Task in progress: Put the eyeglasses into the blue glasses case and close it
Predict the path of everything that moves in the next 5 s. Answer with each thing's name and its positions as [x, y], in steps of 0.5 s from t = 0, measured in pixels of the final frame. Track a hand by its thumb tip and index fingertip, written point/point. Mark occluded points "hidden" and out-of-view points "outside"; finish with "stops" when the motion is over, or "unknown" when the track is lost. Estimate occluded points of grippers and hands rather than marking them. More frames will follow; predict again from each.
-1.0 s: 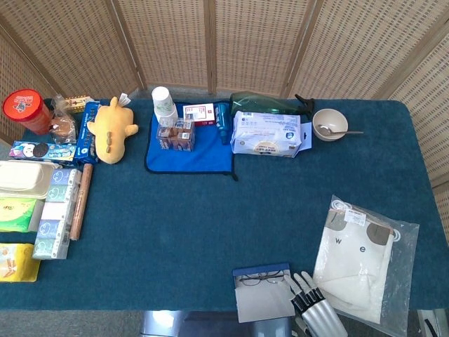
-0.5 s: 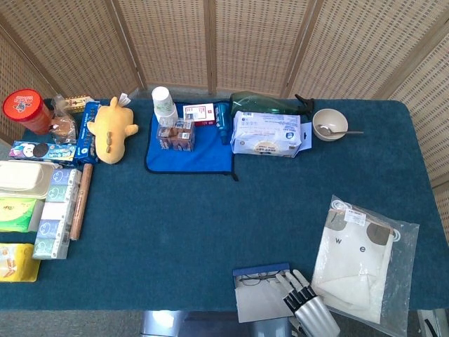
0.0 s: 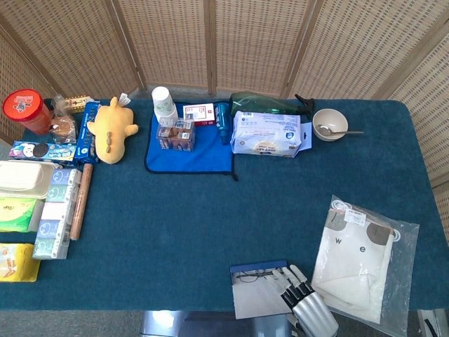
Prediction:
blue glasses case: [261, 289] [256, 282] [253, 277] [253, 276] [253, 276] [251, 274] [249, 272] [245, 265] [243, 261] [241, 258] [241, 258]
black-framed eyeglasses: [259, 275] [254, 270] [250, 267] [250, 267] [250, 267] [250, 267] [247, 265] [244, 262] hidden hidden hidden
right robot hand: [288, 315]/[274, 271] [280, 306]/[265, 265] [274, 298]/[257, 259] [269, 296]/[253, 260] [267, 296]/[252, 265] [265, 293]/[250, 264] [262, 290]/[249, 262] [258, 278]/[246, 252] [255, 266]/[244, 246] [253, 255]/[242, 240] [252, 252]/[238, 235]

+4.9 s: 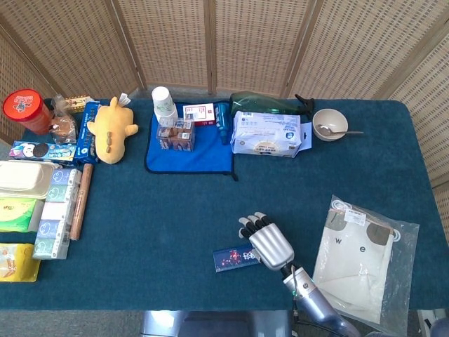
blue glasses case: [241, 258] [241, 258] [241, 258] [241, 258] [240, 257] [242, 246] [249, 222] [252, 211] stops
right robot hand: [253, 251]/[241, 235] [251, 259]/[229, 234] [248, 262]/[227, 239] [246, 264]/[226, 243] [244, 263]/[225, 245] [247, 254]/[229, 237] [255, 232]/[238, 212] [260, 221]/[242, 189] [285, 223]/[269, 186] [336, 243]/[329, 211] [369, 257]/[369, 229]
left robot hand: outside outside outside outside outside outside [5, 270]/[0, 254] [9, 268]/[0, 251] [9, 266]/[0, 249] [13, 269]/[0, 250] [16, 270]/[0, 250]

